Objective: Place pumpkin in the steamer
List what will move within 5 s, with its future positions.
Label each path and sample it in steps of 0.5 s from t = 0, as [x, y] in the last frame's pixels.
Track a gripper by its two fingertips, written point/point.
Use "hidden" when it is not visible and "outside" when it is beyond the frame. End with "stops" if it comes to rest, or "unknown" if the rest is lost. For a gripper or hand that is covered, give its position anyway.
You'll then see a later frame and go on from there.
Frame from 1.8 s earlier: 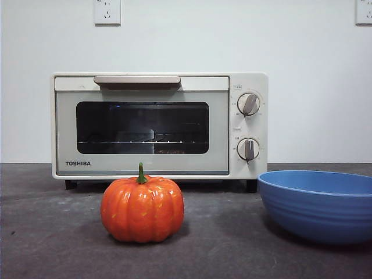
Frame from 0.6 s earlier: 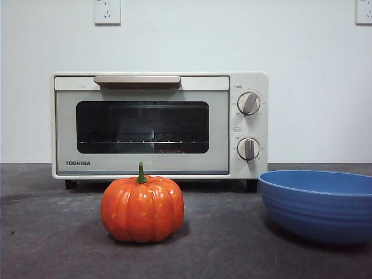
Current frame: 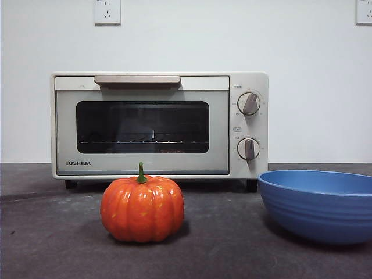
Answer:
orange toy pumpkin: [142, 208] [142, 208] [142, 208] [142, 208] [142, 208] [142, 208] [142, 209] [146, 178] [279, 102] [306, 160] [322, 200]
right gripper: outside outside outside [273, 0]/[299, 22] [171, 52]/[217, 78] [107, 143]/[166, 147] [100, 218]/[166, 194] [113, 199]/[176, 173] [250, 119]/[311, 101] [280, 177]/[338, 161] [298, 212]/[349, 196]

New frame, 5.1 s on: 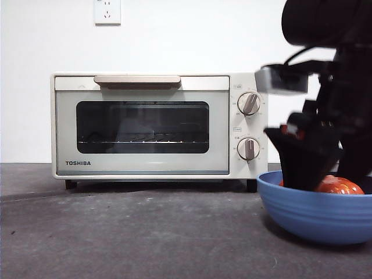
toaster oven door: [142, 125] [142, 125] [142, 125] [142, 125] [139, 128] [131, 151] [128, 188] stops
left gripper: outside [76, 6]/[76, 6] [123, 52]/[123, 52] [141, 71]/[141, 71] [150, 85]/[150, 85] [132, 135]/[132, 135] [120, 123]/[120, 123] [80, 68]/[80, 68] [33, 45]/[33, 45] [23, 32]/[23, 32] [23, 32]/[23, 32]
right gripper: [296, 210]/[345, 193] [295, 90]/[346, 97] [337, 49]/[371, 60] [361, 20]/[371, 34] [371, 5]/[371, 20] [370, 5]/[371, 21] [364, 19]/[371, 32] [348, 83]/[371, 88] [350, 145]/[371, 148] [362, 185]/[371, 188] [370, 200]/[371, 203]

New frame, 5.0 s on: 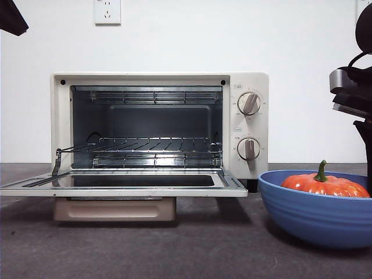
orange toy pumpkin: [324, 203] [278, 127] [181, 106] [144, 115] [145, 118] [148, 121] [149, 127] stops
blue bowl: [324, 209] [283, 133] [185, 111] [146, 120] [146, 122] [150, 125] [152, 128] stops
right gripper: [371, 203]/[371, 206] [331, 130]/[339, 133] [229, 106]/[234, 107] [188, 118]/[191, 119] [186, 122]/[188, 123] [187, 126]/[190, 128] [182, 125]/[200, 130] [181, 111]/[204, 118] [178, 74]/[201, 79] outside [274, 7]/[297, 16]

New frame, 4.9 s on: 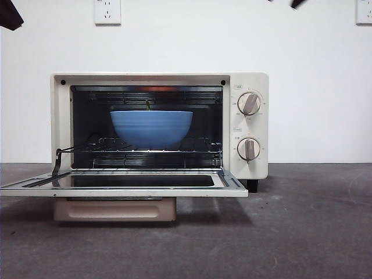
blue bowl: [152, 128] [152, 128] [152, 128] [152, 128] [152, 128] [154, 126] [158, 116] [159, 121] [160, 124] stops
toaster oven door: [128, 187] [128, 187] [128, 187] [128, 187] [128, 187] [130, 181] [135, 135] [140, 129] [143, 125] stops
left gripper: [19, 26]/[19, 26] [21, 25]/[21, 25] [9, 67]/[9, 67] [12, 141]/[12, 141] [17, 209]/[17, 209] [30, 197]/[30, 197] [47, 152]/[47, 152] [51, 118]/[51, 118] [51, 87]/[51, 87] [15, 35]/[15, 35] [9, 27]/[9, 27]
right gripper: [270, 0]/[294, 7] [283, 25]/[305, 40] [284, 31]/[304, 45] [295, 13]/[316, 28] [303, 0]/[324, 16] [303, 0]/[324, 16] [304, 0]/[325, 16] [312, 5]/[333, 22] [321, 11]/[341, 28] [318, 10]/[339, 23] [306, 1]/[328, 14]

